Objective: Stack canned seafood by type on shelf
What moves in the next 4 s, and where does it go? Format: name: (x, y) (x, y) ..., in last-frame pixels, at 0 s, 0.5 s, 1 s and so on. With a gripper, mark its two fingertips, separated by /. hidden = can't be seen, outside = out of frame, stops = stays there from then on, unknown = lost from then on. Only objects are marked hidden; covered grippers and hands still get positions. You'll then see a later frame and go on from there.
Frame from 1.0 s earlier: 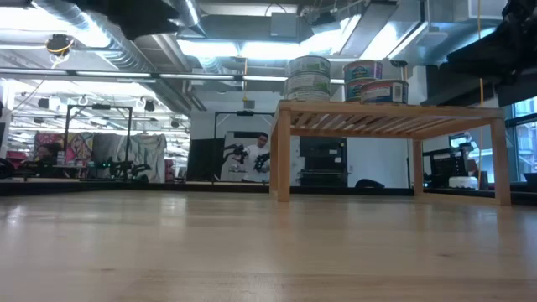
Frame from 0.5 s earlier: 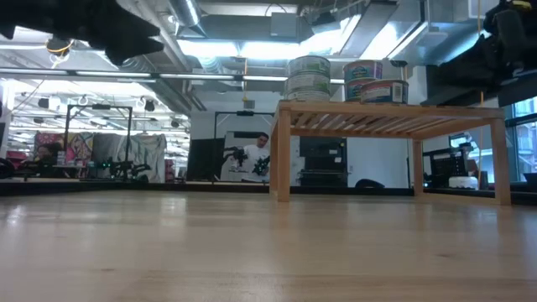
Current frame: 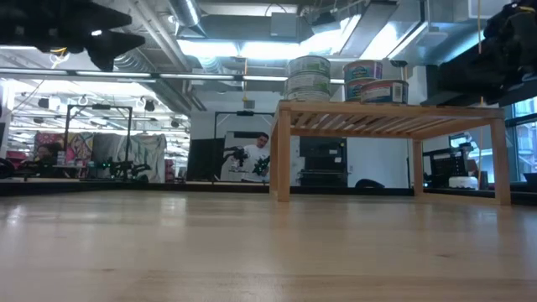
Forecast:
robot's left gripper: (147, 40)/(134, 21) (145, 56)/(131, 39) (144, 66)/(130, 53) (143, 79)/(128, 68) stops
robot's right gripper: (439, 81)/(438, 87) (438, 103)/(436, 110) (439, 102)/(436, 108) (444, 102)/(438, 107) (448, 75)/(437, 83) (428, 91)/(422, 97) stops

